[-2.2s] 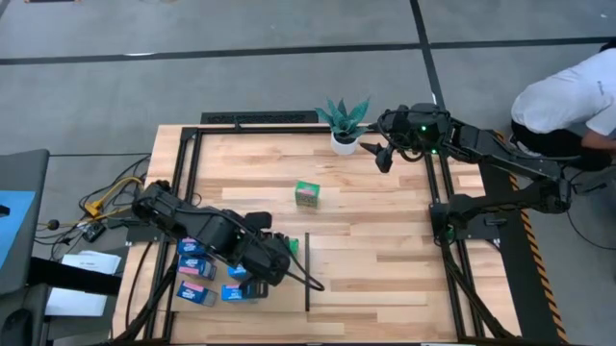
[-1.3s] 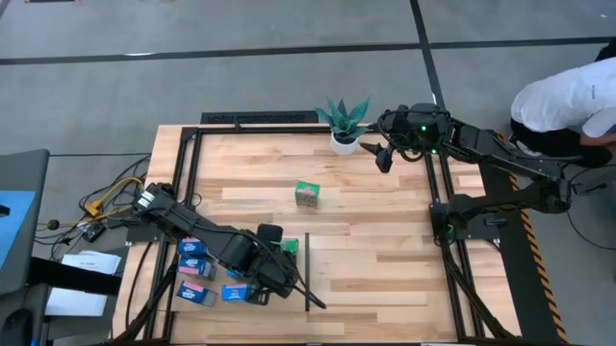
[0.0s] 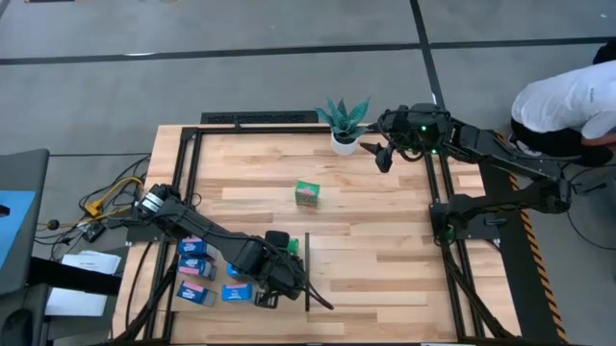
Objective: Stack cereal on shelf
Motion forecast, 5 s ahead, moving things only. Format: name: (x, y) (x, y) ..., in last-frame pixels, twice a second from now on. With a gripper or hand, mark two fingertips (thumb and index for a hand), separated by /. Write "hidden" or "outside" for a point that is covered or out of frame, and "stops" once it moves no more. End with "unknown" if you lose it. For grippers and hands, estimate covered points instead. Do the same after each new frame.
hand on the right: outside outside outside outside outside outside (595, 165)/(599, 171) (588, 166)/(590, 172) (588, 158)/(590, 166) (592, 134)/(593, 141) (596, 100)/(598, 105)
robot's left gripper: (284, 265)/(282, 277) (284, 264)/(281, 280) (282, 267)/(280, 285) (281, 262)/(279, 280) (295, 232)/(292, 252) (310, 174)/(306, 192) (315, 173)/(311, 188) (312, 182)/(308, 196) (311, 183)/(306, 197) (310, 183)/(307, 191) (313, 182)/(311, 191)
robot's right gripper: (360, 145)/(369, 128) (360, 145)/(369, 128) (360, 145)/(369, 128) (360, 145)/(369, 128) (360, 146)/(369, 128) (362, 148)/(370, 130) (366, 142)/(375, 124) (369, 136)/(379, 118) stops

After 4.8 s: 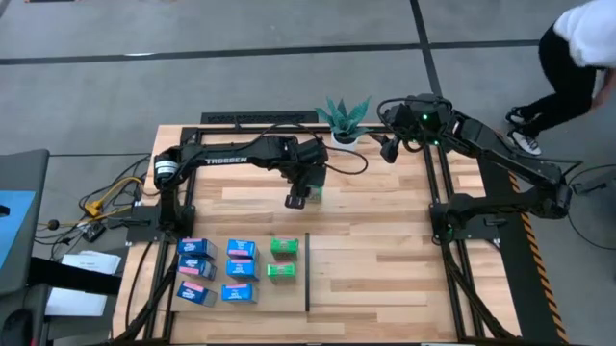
green cereal box: (310, 191) (312, 196) (295, 244) hidden hidden hidden hidden hidden hidden hidden hidden
hand on the right: (589, 108)/(590, 114) (605, 88)/(610, 91) (603, 79)/(607, 84) outside outside outside outside outside outside outside outside
robot's left gripper: (313, 184)/(311, 192) (311, 184)/(310, 194) (293, 229)/(291, 240) (271, 280)/(269, 292) (274, 290)/(273, 301) (281, 289)/(279, 300) (282, 294)/(280, 305) (282, 293)/(280, 304) (285, 293)/(283, 304) (286, 289)/(284, 306) (282, 284)/(280, 302)

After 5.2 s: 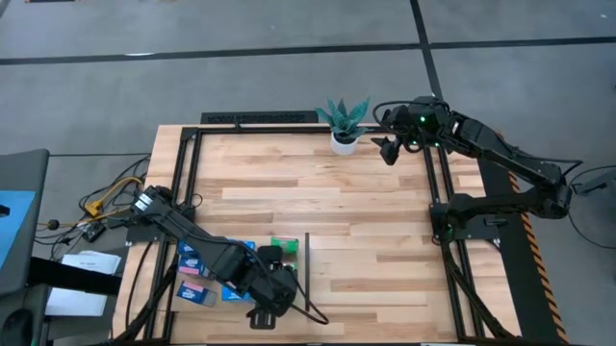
robot's left gripper: (283, 284)/(281, 302) (275, 276)/(270, 297) (249, 220)/(242, 243) (232, 196)/(224, 213) (229, 194)/(224, 207) (241, 195)/(240, 207) stops
robot's right gripper: (371, 140)/(382, 125) (372, 133)/(380, 117) (388, 139)/(392, 121) (388, 143)/(387, 126) (387, 160)/(384, 143) (385, 172)/(383, 158) (383, 166)/(385, 154) (381, 171)/(384, 162) (380, 181)/(384, 175) stops

